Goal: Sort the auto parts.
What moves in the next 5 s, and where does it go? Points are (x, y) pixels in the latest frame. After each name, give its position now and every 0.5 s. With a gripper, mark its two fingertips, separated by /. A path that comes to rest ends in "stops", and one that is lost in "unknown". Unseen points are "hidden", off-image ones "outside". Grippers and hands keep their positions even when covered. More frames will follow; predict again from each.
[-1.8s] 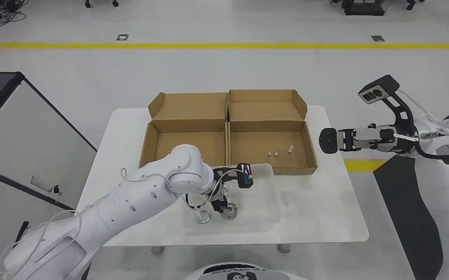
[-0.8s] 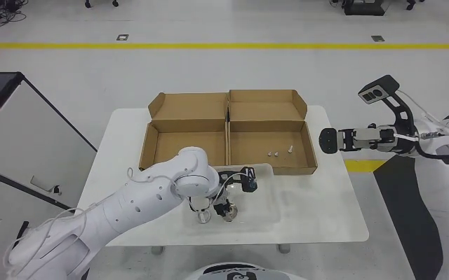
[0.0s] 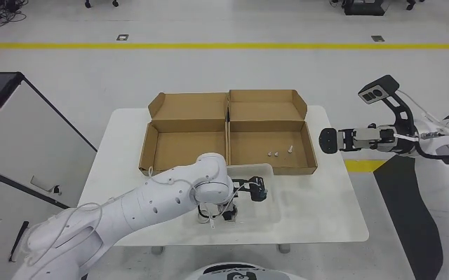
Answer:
metal flange hub: (229, 211) (229, 211) (229, 211) (229, 211) (229, 211) (229, 211) (230, 211) (230, 210) (230, 210) (233, 197) (235, 183)
robot's left gripper: (229, 194)/(232, 225) (228, 196)/(230, 222) (226, 196)/(229, 223) (227, 199)/(229, 223) (228, 200)/(230, 221) (227, 200)/(230, 220) (227, 200)/(229, 220) (227, 200)/(229, 220) (229, 208)/(229, 211) (235, 201)/(235, 205) (239, 195)/(240, 199)

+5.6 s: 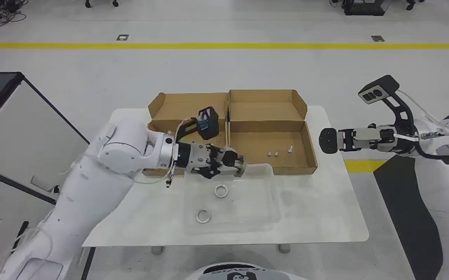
metal flange hub: (239, 166) (237, 159) (235, 153) (228, 143) (179, 121) (150, 107) (201, 122) (136, 101) (197, 111) (172, 106) (161, 94)
robot's left gripper: (237, 163)/(237, 167) (242, 149)/(240, 154) (237, 145)/(235, 151) (229, 138)/(226, 144) (158, 101)/(150, 108) (165, 104)/(158, 111) (203, 117)/(198, 123) (135, 93)/(125, 100) (209, 111)/(206, 116) (173, 101)/(167, 107) (159, 96)/(151, 102)

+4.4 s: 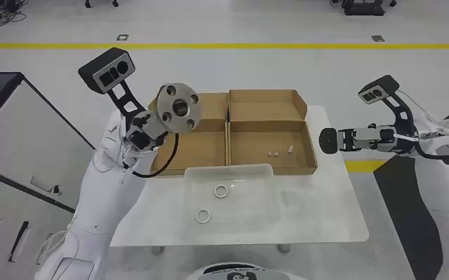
metal flange hub: (178, 108) (157, 97) (178, 82) (205, 74) (212, 92) (214, 107) (216, 122) (216, 137) (212, 140) (208, 143) (207, 146)
robot's left gripper: (182, 104)/(176, 110) (159, 96)/(151, 102) (192, 81)/(188, 85) (208, 70)/(208, 71) (206, 91)/(208, 92) (209, 105)/(212, 107) (210, 121)/(212, 122) (213, 136)/(215, 138) (209, 139)/(211, 140) (204, 141)/(206, 142) (204, 144)/(206, 145)

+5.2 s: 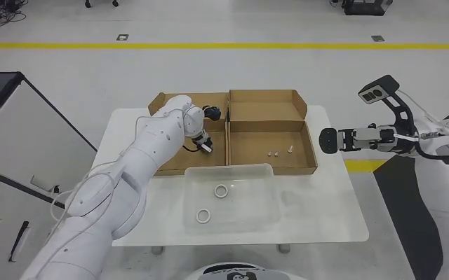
robot's left gripper: (204, 145)/(206, 147) (195, 139)/(215, 151) (190, 118)/(214, 137) (203, 125)/(221, 158) (209, 135)/(224, 173) (220, 146)/(227, 188) (227, 160)/(226, 204) (224, 177)/(223, 203) (221, 180)/(221, 198) (220, 178)/(220, 194) (220, 180)/(220, 194)

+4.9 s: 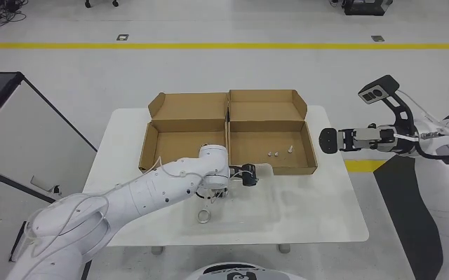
silver ring: (221, 190) (223, 195) (224, 198) (226, 201) (227, 203) (226, 202) (228, 200) (236, 195) (245, 181) (242, 171) (236, 165)
robot's left gripper: (220, 179)/(220, 194) (226, 185)/(225, 202) (223, 186)/(224, 203) (223, 187)/(223, 203) (225, 190)/(225, 207) (225, 189)/(225, 206) (226, 195)/(226, 196) (230, 191)/(230, 192) (247, 175)/(247, 175) (242, 162)/(242, 163) (245, 161)/(245, 162)

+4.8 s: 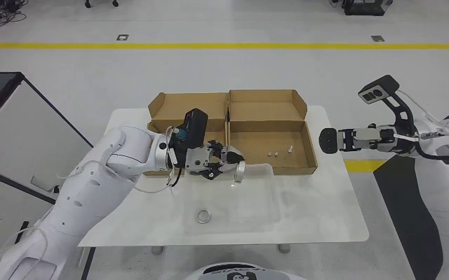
silver ring: (240, 171) (230, 156) (221, 140) (203, 126) (152, 117) (194, 120) (187, 118) (176, 115) (196, 101) (212, 91) (219, 101)
robot's left gripper: (244, 162)/(244, 162) (233, 129)/(233, 130) (201, 103)/(200, 104) (225, 117)/(225, 117) (173, 99)/(173, 100) (201, 104)/(201, 105) (196, 102)/(196, 103) (186, 97)/(186, 98) (201, 94)/(201, 95) (215, 76)/(215, 76) (216, 94)/(216, 94)

